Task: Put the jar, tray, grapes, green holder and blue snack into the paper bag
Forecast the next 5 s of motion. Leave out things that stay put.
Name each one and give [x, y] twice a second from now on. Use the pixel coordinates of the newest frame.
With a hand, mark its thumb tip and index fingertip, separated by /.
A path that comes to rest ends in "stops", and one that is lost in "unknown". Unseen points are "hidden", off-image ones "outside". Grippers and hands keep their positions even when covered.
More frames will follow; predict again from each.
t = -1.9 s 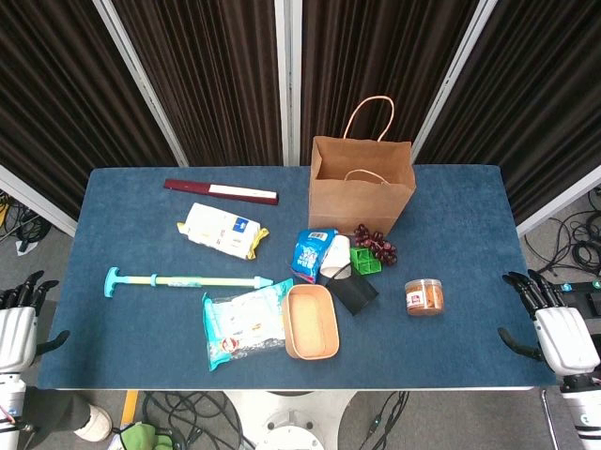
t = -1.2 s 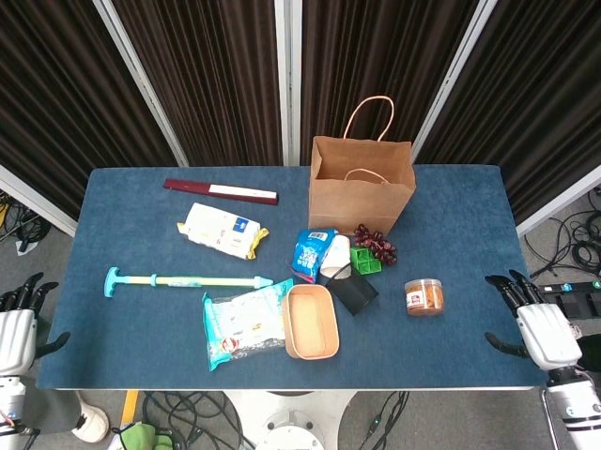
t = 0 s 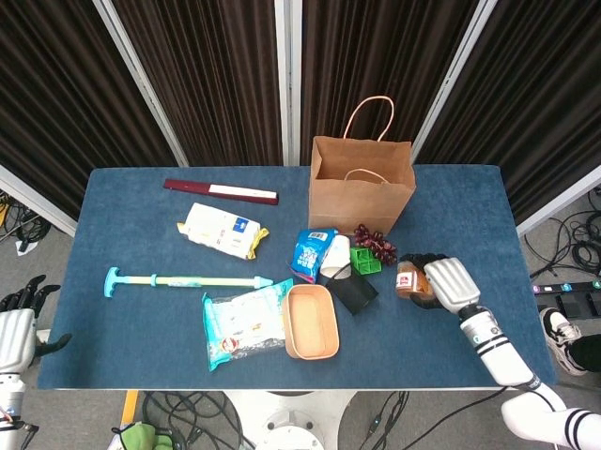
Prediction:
clear jar with orange contents: [414, 280] [416, 190] [395, 162] [378, 158] hidden hidden hidden hidden hidden hidden hidden
tan paper tray: [311, 322] [311, 322] [311, 322] [311, 322] [311, 322] [311, 322] [311, 322] [311, 322] [311, 322] [311, 319] [301, 309]
left robot hand: [70, 336]/[60, 287] [68, 337]/[56, 289] [65, 339]/[53, 291] [62, 341]/[50, 294] [62, 341]/[50, 293] [65, 335]/[53, 287] [68, 333]/[56, 285] stops
right robot hand: [410, 295]/[399, 260] [410, 212]/[403, 164] [391, 180]/[382, 135] [376, 176]/[370, 130] [373, 177]/[369, 128] [395, 223]/[381, 177] [387, 304]/[364, 269] [356, 355]/[330, 331] [343, 359]/[322, 339] [332, 356]/[319, 344] [320, 348]/[310, 339]

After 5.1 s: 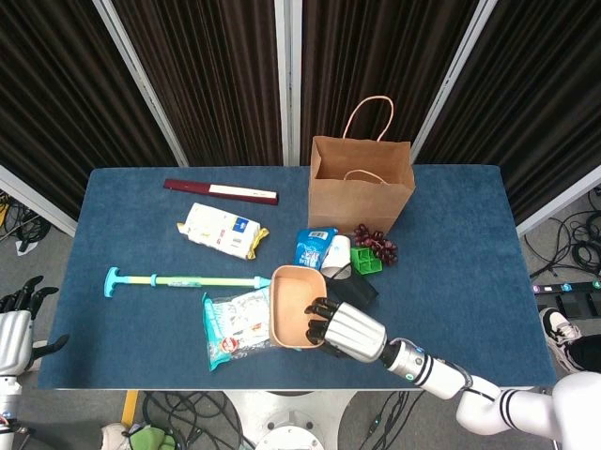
tan paper tray: [299, 307] [311, 223] [335, 154] [355, 132] [357, 143] [364, 153] [367, 143] [347, 166] [342, 175] stops
right robot hand: [317, 346]/[308, 337] [328, 274]/[324, 265] [348, 206]/[350, 191] [365, 172]/[372, 155] [368, 169]/[376, 155] [377, 174]/[384, 155] [375, 187]/[386, 143] [366, 212]/[378, 154] [398, 271]/[388, 220] [417, 291]/[412, 255] [396, 279]/[393, 227]

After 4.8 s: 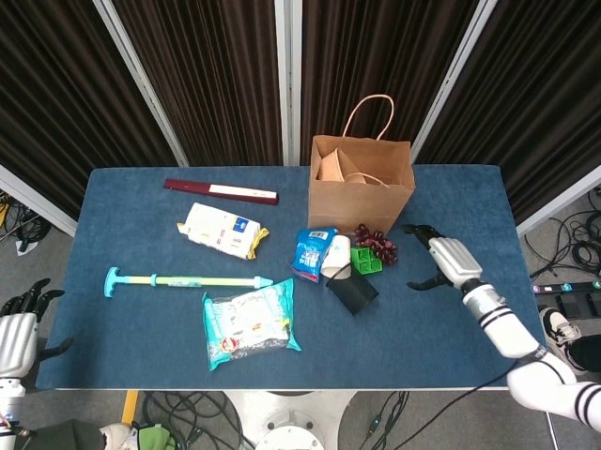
dark red grapes: [376, 245] [376, 245] [376, 250] [382, 256] [385, 247] [401, 183] [410, 127] hidden hidden hidden hidden
green plastic holder: [365, 261] [365, 261] [369, 267] [375, 276] stops
right robot hand: [408, 284]/[404, 229] [378, 271]/[377, 225] [377, 264]/[374, 243] [387, 263]/[385, 241] [397, 256]/[391, 231] [416, 187]/[413, 162] [425, 124]/[422, 103] [408, 155]/[415, 110] [408, 194]/[418, 143] [431, 278]/[420, 230] [405, 298]/[383, 248]

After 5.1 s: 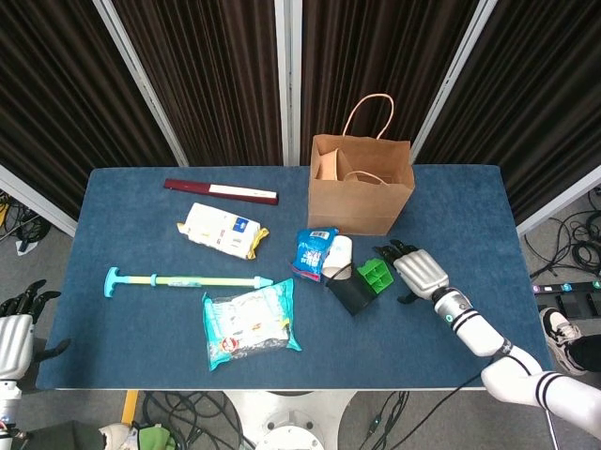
green plastic holder: [375, 276] [374, 275] [373, 272] [386, 244] [422, 176] [386, 147] [370, 173] [366, 178] stops
right robot hand: [398, 299]/[374, 248] [388, 294]/[368, 254] [381, 288]/[366, 255] [394, 262]/[382, 226] [425, 202]/[423, 156] [390, 171]/[383, 126] [384, 182]/[384, 115] [410, 226]/[410, 160] [400, 302]/[380, 248] [352, 287]/[318, 238] [320, 278]/[294, 230]

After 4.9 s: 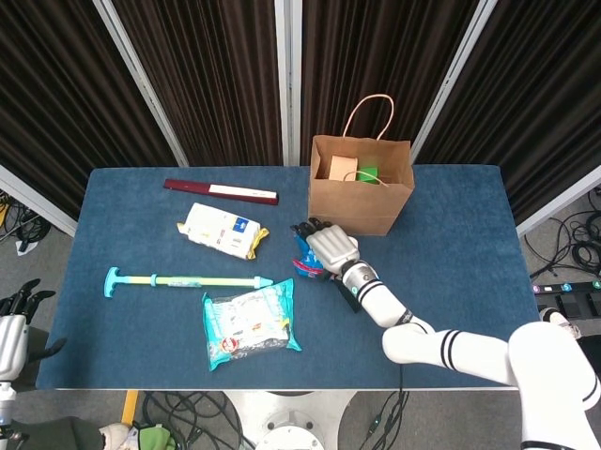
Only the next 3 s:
blue snack bag: [316, 254] [316, 254] [299, 255] [302, 224] [343, 157] [367, 143] [353, 173]
white paper cup: [346, 259] [347, 258] [354, 256] stops
black mesh pen holder: [358, 286] hidden hidden [370, 279] stops
right robot hand: [319, 277]/[292, 228] [324, 282]/[301, 238] [308, 276]/[290, 243] [312, 248]/[298, 217] [351, 191]/[341, 151] [378, 170]/[374, 120] [377, 190]/[372, 123]

